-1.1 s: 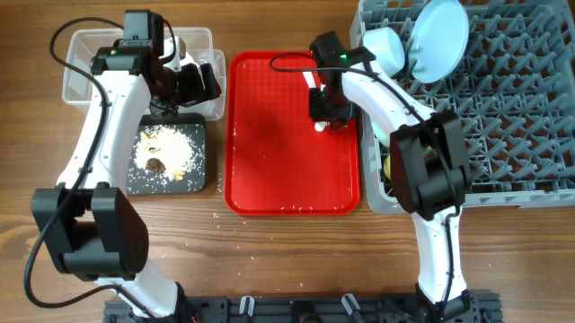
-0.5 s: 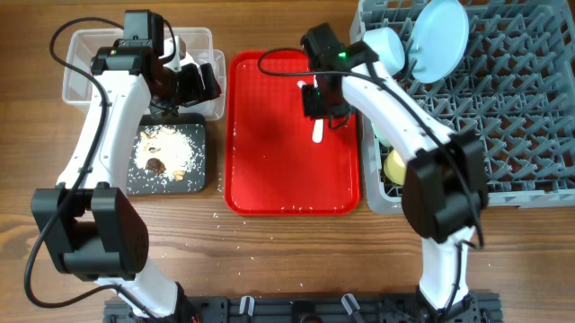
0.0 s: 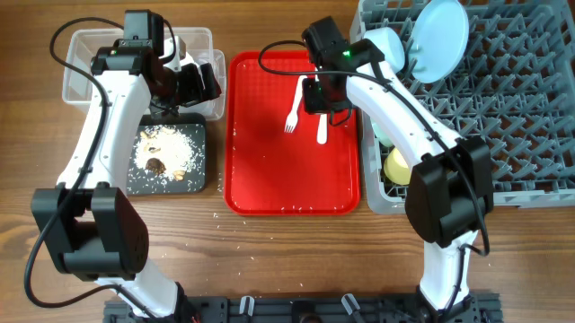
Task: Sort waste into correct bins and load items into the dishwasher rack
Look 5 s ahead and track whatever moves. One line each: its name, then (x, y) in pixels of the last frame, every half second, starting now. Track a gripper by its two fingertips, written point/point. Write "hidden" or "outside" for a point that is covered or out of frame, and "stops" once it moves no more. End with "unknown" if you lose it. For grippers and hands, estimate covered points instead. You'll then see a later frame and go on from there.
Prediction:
white plastic fork: (295, 105) (295, 105) (295, 105) (291, 105) (302, 114) hidden hidden hidden hidden (456, 104) (456, 104)
white plastic spoon: (323, 112) (323, 112) (323, 112) (323, 112) (323, 112) (323, 112) (323, 112) (323, 112) (323, 112) (323, 112) (364, 111)
robot's right gripper: (318, 105)/(323, 105) (302, 100)/(313, 103) (288, 113)/(298, 115) (287, 106)/(288, 106) (298, 116)/(299, 116) (460, 93)/(461, 94) (450, 107)/(461, 118) (373, 79)/(395, 83) (316, 92)/(336, 95) (317, 93)/(336, 97) (323, 93)/(324, 93)

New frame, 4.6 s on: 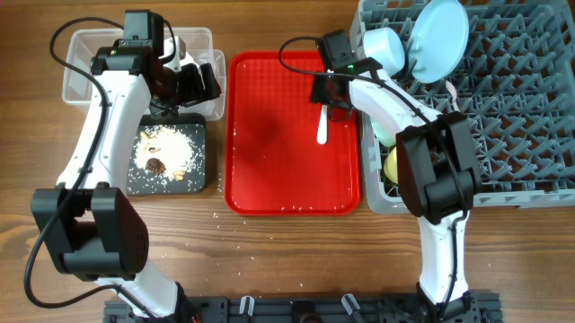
white plastic spoon: (323, 112) (379, 110) (434, 109) (435, 134) (437, 160) (439, 175) stops
robot's left gripper: (180, 104)/(220, 91) (180, 104)/(220, 91) (180, 104)/(220, 91) (180, 104)/(220, 91) (180, 104)/(220, 91) (180, 104)/(220, 91) (180, 104)/(220, 91) (180, 104)/(220, 91) (172, 103)/(215, 93) (145, 121)/(194, 119) (156, 167)/(202, 169)
robot's right gripper: (317, 93)/(336, 96) (321, 97)/(322, 98) (452, 63)/(454, 64) (490, 106)/(499, 117) (454, 91)/(502, 108) (470, 125)/(529, 136) (396, 168)/(441, 162) stops

